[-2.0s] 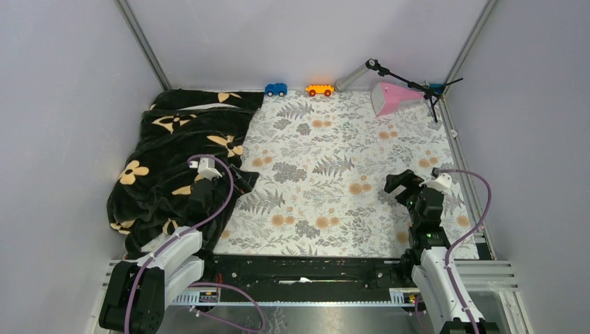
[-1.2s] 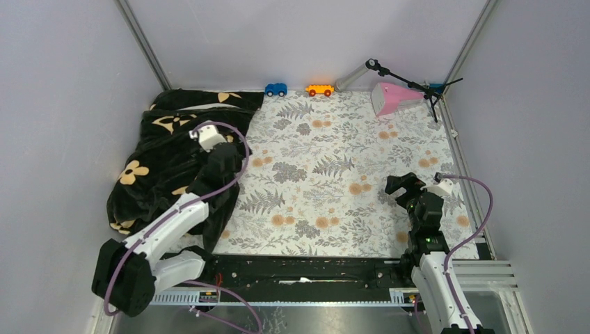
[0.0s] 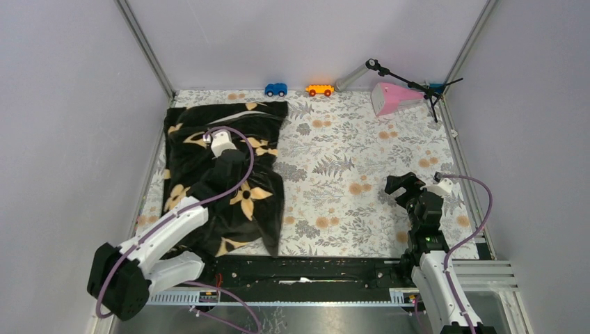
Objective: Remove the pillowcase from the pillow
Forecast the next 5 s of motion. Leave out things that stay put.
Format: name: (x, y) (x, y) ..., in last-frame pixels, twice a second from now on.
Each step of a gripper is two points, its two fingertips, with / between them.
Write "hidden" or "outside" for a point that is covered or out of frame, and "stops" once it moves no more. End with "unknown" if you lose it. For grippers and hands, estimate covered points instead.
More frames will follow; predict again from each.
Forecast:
black pillowcase with tan flowers: (223, 178) (275, 191) (288, 197) (288, 197) (290, 190) (294, 176) (291, 174) (283, 177) stops
cream pillow with yellow band: (224, 175) (277, 187) (289, 194) (289, 194) (292, 187) (296, 175) (293, 173) (286, 177) stops
robot's left gripper: (243, 161)/(244, 161) (291, 183)/(291, 184) (291, 207)/(312, 219) (274, 214)/(300, 220) (265, 211)/(288, 207) (258, 169)/(284, 166) (249, 184)/(273, 180) (232, 184)/(254, 173) (279, 187)/(300, 190) (294, 180)/(314, 180) (272, 182)/(272, 182)
robot's right gripper: (389, 177)/(407, 188) (381, 178)/(399, 188) (365, 155)/(382, 163) (333, 148)/(351, 150) (327, 165)/(348, 165) (339, 185)/(361, 184) (344, 178)/(362, 179) (306, 203)/(322, 196) (331, 179)/(356, 176) (327, 174)/(346, 173) (335, 170)/(335, 170)

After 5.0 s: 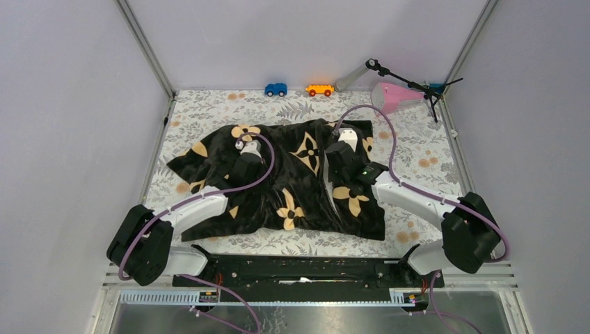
black pillowcase with tan flowers: (283, 178) (281, 176) (281, 176) (281, 176) (278, 175) (277, 177) (277, 178) (277, 178) (277, 178) (274, 177) (270, 176)
robot's left gripper: (273, 182)/(274, 182) (253, 180)/(253, 180) (274, 180)/(289, 180) (300, 178)/(319, 179) (275, 178)/(281, 177) (259, 176)/(270, 174) (294, 169)/(307, 172) (322, 183)/(335, 190) (324, 182)/(341, 190) (314, 176)/(315, 176) (301, 169)/(302, 169)
robot's right gripper: (333, 171)/(333, 171) (379, 164)/(379, 164) (352, 172)/(372, 174) (341, 178)/(366, 180) (363, 188)/(376, 192) (356, 186)/(374, 190) (337, 167)/(358, 170) (358, 186)/(360, 187) (366, 185)/(366, 185) (362, 192)/(362, 192) (337, 197)/(353, 200)

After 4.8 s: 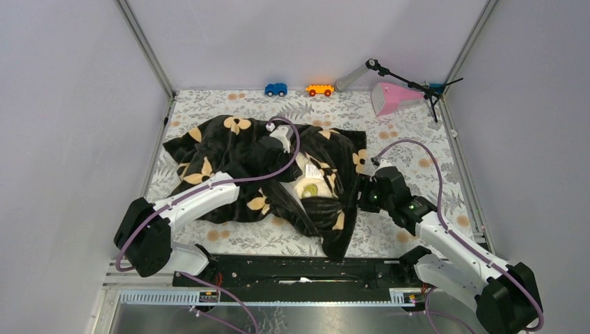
black pillowcase with tan flowers: (270, 176) (270, 176) (270, 176) (270, 176) (269, 175) (265, 172) (259, 171) (252, 170) stops
cream pillow with yellow band: (275, 173) (275, 173) (275, 173) (275, 173) (273, 172) (269, 170) (263, 168) (258, 167) (257, 169) (258, 172) (261, 173)
robot's left gripper: (300, 172)/(301, 172) (302, 172)/(315, 174) (304, 188)/(325, 197) (314, 190)/(315, 191) (311, 177)/(311, 177) (299, 165)/(300, 165) (291, 157)/(291, 157) (294, 164)/(294, 164) (288, 165)/(288, 165) (282, 163)/(282, 163) (278, 166)/(278, 166)
robot's right gripper: (339, 199)/(356, 202) (324, 194)/(341, 195) (334, 210)/(349, 211) (334, 210)/(349, 212) (323, 205)/(338, 205) (327, 208)/(328, 208) (326, 219)/(339, 217) (309, 184)/(314, 183) (323, 204)/(323, 204) (334, 207)/(334, 207) (346, 196)/(346, 196)

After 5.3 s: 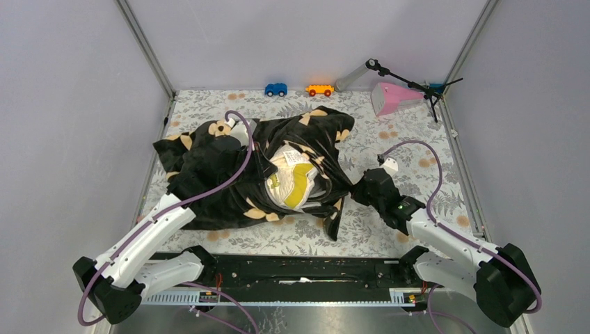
black pillowcase with tan flowers: (253, 173) (250, 179) (248, 186) (248, 189) (248, 193) (250, 201) (249, 202) (249, 204) (253, 200) (262, 190) (258, 189)
cream pillow with yellow band: (263, 173) (263, 179) (264, 189) (268, 193) (273, 194) (279, 197) (284, 200) (288, 205) (296, 199) (318, 182) (319, 184)
robot's left gripper: (275, 167)/(275, 167) (283, 180)/(284, 180) (292, 185)/(292, 185) (299, 194)/(300, 194) (295, 197)/(295, 197) (291, 192)/(291, 192) (299, 187)/(312, 193) (288, 187)/(308, 192) (295, 196)/(296, 196) (253, 179)/(253, 179) (254, 183)/(263, 180)
robot's right gripper: (352, 188)/(352, 188) (339, 193)/(349, 193) (320, 193)/(337, 188) (331, 175)/(346, 174) (338, 171)/(353, 171) (338, 171)/(357, 174) (340, 165)/(361, 168) (329, 189)/(346, 195) (340, 191)/(340, 191) (395, 166)/(395, 166) (371, 159)/(397, 164)

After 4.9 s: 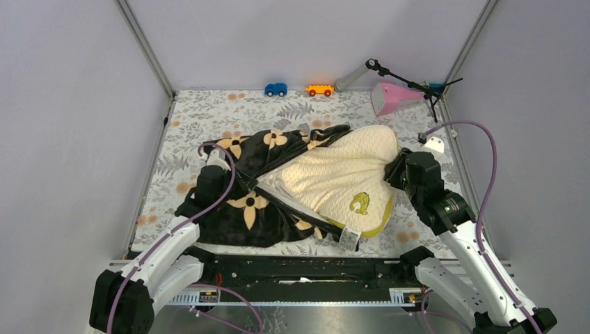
black pillowcase with tan flowers: (259, 188) (255, 191) (254, 191) (252, 191) (245, 187) (252, 170) (258, 165) stops
cream pillow with yellow band: (320, 182) (316, 191) (315, 192) (315, 191) (304, 178) (313, 169) (319, 166) (319, 167) (317, 160) stops
robot's left gripper: (254, 181)/(256, 180) (257, 183)/(271, 181) (238, 184)/(259, 175) (241, 202)/(261, 190) (247, 198)/(267, 186) (264, 194)/(280, 183) (265, 173)/(282, 164) (275, 194)/(293, 189) (276, 204)/(295, 201) (300, 215)/(317, 221) (312, 214)/(329, 219)
robot's right gripper: (387, 165)/(395, 168) (361, 163)/(386, 166) (368, 177)/(393, 183) (348, 190)/(368, 200) (337, 164)/(357, 171) (349, 180)/(370, 186) (350, 184)/(370, 191) (359, 190)/(379, 202) (358, 191)/(359, 191) (345, 160)/(345, 160) (344, 161)/(344, 161)

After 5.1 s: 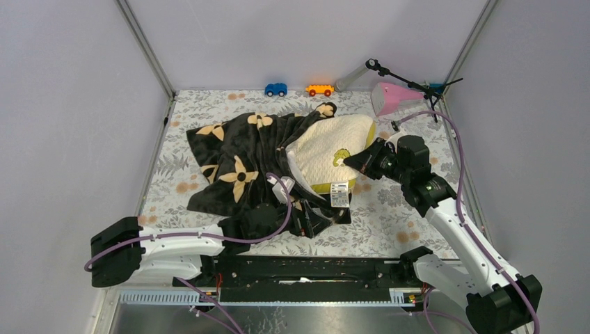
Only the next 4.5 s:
black pillowcase with tan flowers: (257, 167) (256, 167) (257, 162) (262, 152) stops
cream pillow with yellow band: (315, 157) (317, 158) (319, 159) (319, 160) (320, 166) (321, 173) (321, 173) (323, 173) (324, 171) (331, 168)
robot's left gripper: (314, 216)/(331, 221) (313, 206)/(331, 205) (259, 183)/(259, 183) (247, 184)/(248, 184) (252, 188)/(252, 188) (255, 188)/(255, 188) (255, 188)/(255, 188) (255, 189)/(255, 189) (255, 189)/(255, 189) (246, 190)/(246, 190)
robot's right gripper: (345, 160)/(345, 160) (348, 164)/(348, 164) (388, 169)/(389, 169) (374, 173)/(378, 174) (356, 168)/(377, 170) (372, 152)/(399, 157) (327, 168)/(351, 162) (303, 200)/(322, 182) (293, 197)/(309, 179) (332, 178)/(332, 177)

